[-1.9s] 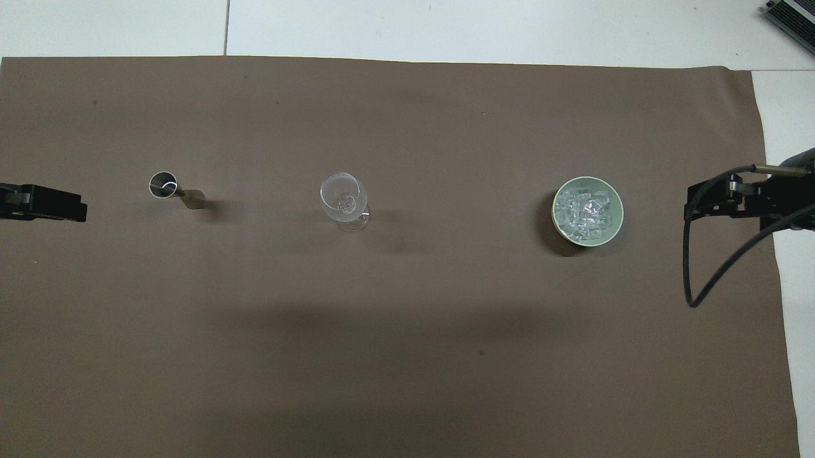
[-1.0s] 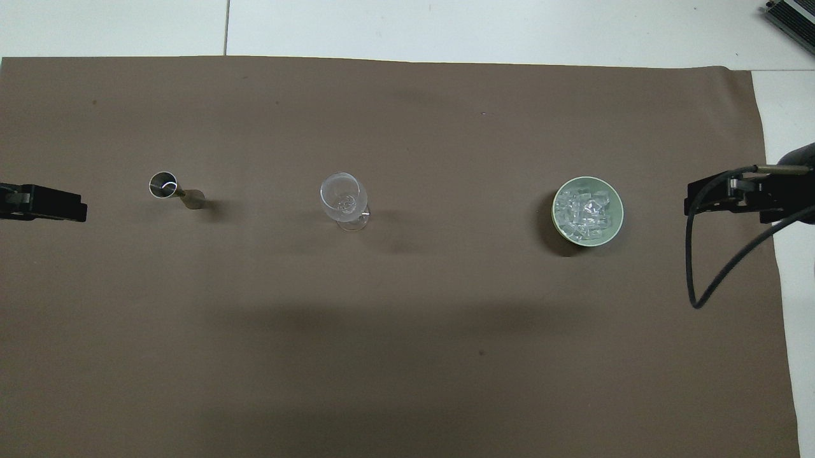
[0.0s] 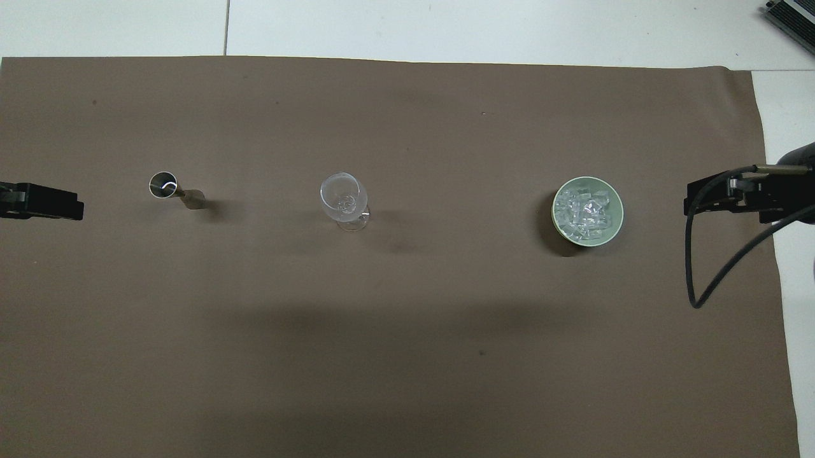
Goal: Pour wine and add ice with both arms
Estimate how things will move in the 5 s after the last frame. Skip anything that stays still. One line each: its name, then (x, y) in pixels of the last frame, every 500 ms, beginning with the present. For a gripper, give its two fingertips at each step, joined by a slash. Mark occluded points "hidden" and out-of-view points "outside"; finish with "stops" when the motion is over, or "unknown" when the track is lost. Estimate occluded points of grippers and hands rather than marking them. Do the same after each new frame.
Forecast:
robot's left gripper: (74, 210)/outside (48, 205)/outside (15, 210)/outside outside (4, 209)/outside (7, 215)/outside outside outside outside (0, 229)/outside (32, 228)/(23, 190)

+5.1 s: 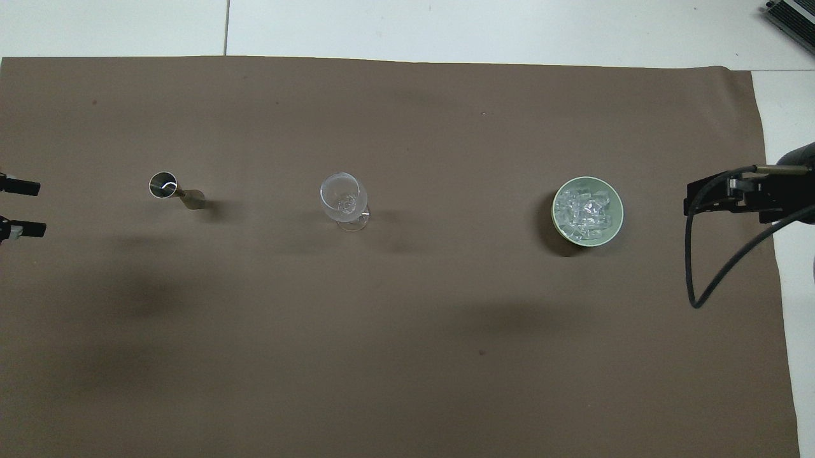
metal jigger: (177, 191) (177, 191) (177, 191) (177, 191) (177, 191) (177, 191) (177, 191) (177, 191) (177, 191) (176, 187) (188, 174)
robot's left gripper: (39, 227)/(32, 189) (55, 221)/(56, 178) (101, 216)/(102, 171) (121, 215)/(119, 172) (147, 218)/(147, 174) (162, 219)/(162, 177) (171, 214)/(171, 172) (182, 213)/(182, 176) (187, 202)/(186, 184) (188, 196)/(187, 186) (199, 178)/(199, 167)

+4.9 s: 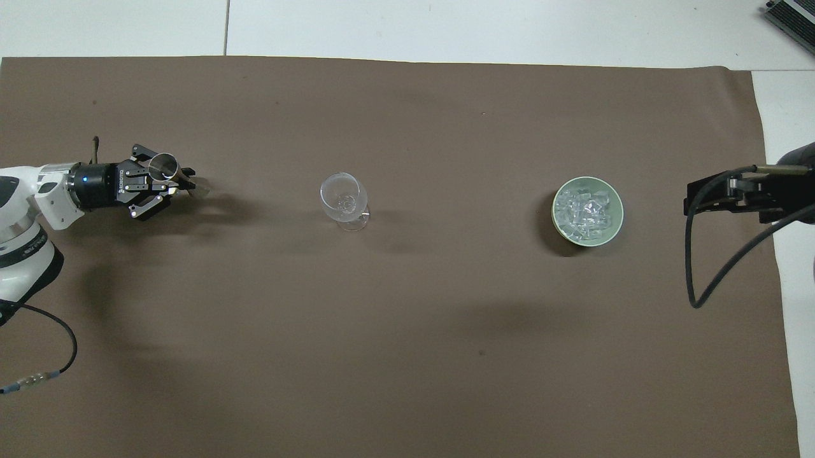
metal jigger: (178, 176) (215, 169) (248, 168) (265, 175) (273, 181) (273, 179) (276, 177) (289, 178) (293, 184) stops
robot's left gripper: (191, 182)/(191, 171) (231, 173)/(231, 162) (264, 173)/(265, 160) (277, 182)/(278, 169) (284, 190)/(285, 178) (283, 187)/(283, 174) (287, 186)/(288, 173) (296, 186)/(296, 173) (294, 192)/(294, 180) (295, 196)/(294, 184) (298, 200)/(297, 188)

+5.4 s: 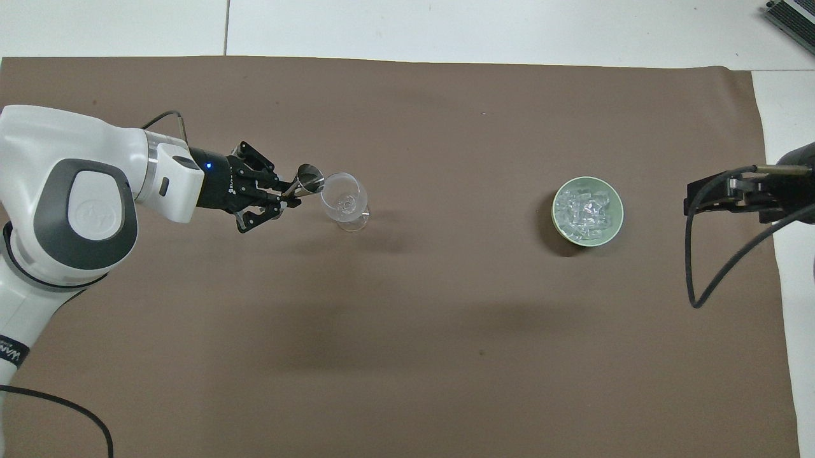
metal jigger: (295, 190) (295, 190) (303, 192) (300, 193) (300, 195) (299, 197) (295, 198) (300, 202) (303, 203) (302, 199) (277, 187)

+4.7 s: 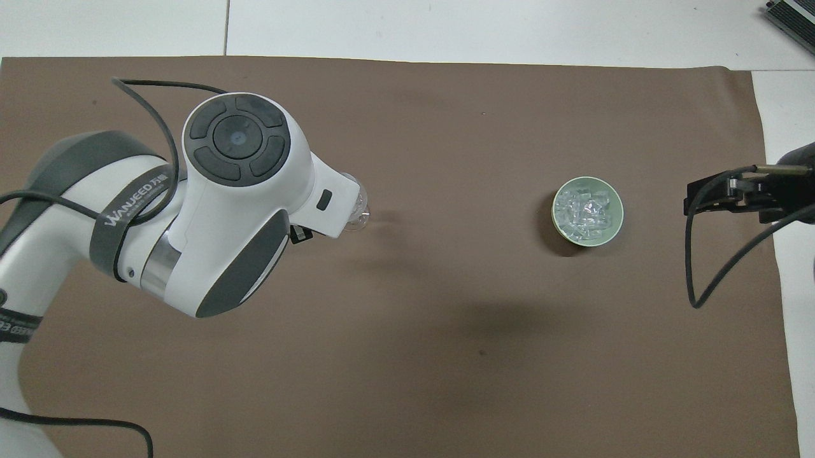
metal jigger: (299, 196) (259, 180) (212, 167) (163, 171) (116, 203) (112, 224) (121, 236) (118, 231) (119, 214) (131, 196) (140, 187)
robot's left gripper: (295, 205)/(290, 192) (268, 189)/(262, 177) (207, 165)/(205, 153) (166, 187)/(166, 174) (127, 212)/(128, 200) (124, 232)/(124, 221) (137, 242)/(138, 232) (132, 240)/(132, 230) (129, 220)/(128, 210) (145, 198)/(143, 188) (153, 189)/(150, 180)
robot's right gripper: (760, 214)/(689, 207) (760, 214)/(689, 207) (760, 214)/(689, 207) (760, 214)/(689, 207) (760, 214)/(689, 207) (768, 213)/(696, 205) (748, 190)/(681, 183) (678, 195)/(623, 191) (632, 203)/(583, 201) (619, 205)/(573, 203) (611, 203)/(577, 203)

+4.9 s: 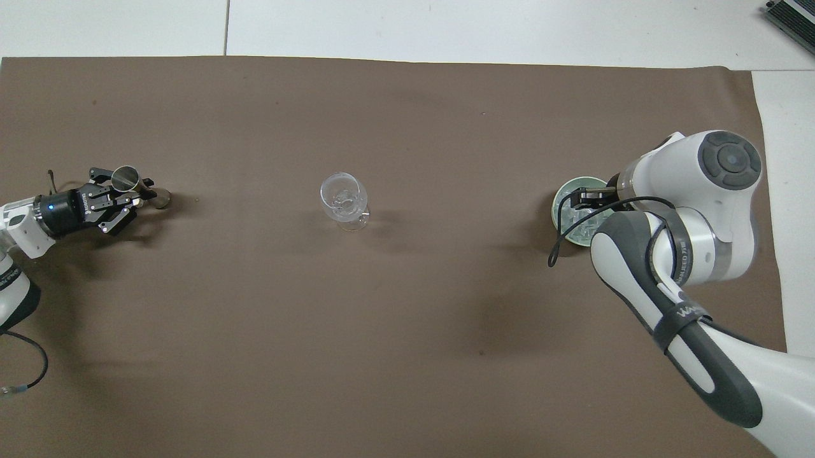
clear ice cube: (587, 207) (587, 207) (593, 203) (602, 195) (598, 181) (531, 172) (395, 186) hidden hidden hidden hidden
robot's left gripper: (152, 190)/(150, 181) (154, 187)/(152, 177) (155, 184)/(153, 175) (154, 193)/(146, 167) (142, 212)/(132, 169) (108, 231)/(106, 184) (49, 224)/(50, 170) (42, 214)/(41, 156) (31, 210)/(10, 158) (34, 203)/outside (44, 198)/outside
robot's right gripper: (612, 205)/(576, 204) (605, 204)/(575, 204) (598, 204)/(583, 204) (623, 189)/(607, 188) (623, 175)/(605, 174) (545, 164)/(527, 160) (408, 178)/(389, 173) (357, 187)/(338, 182) stops

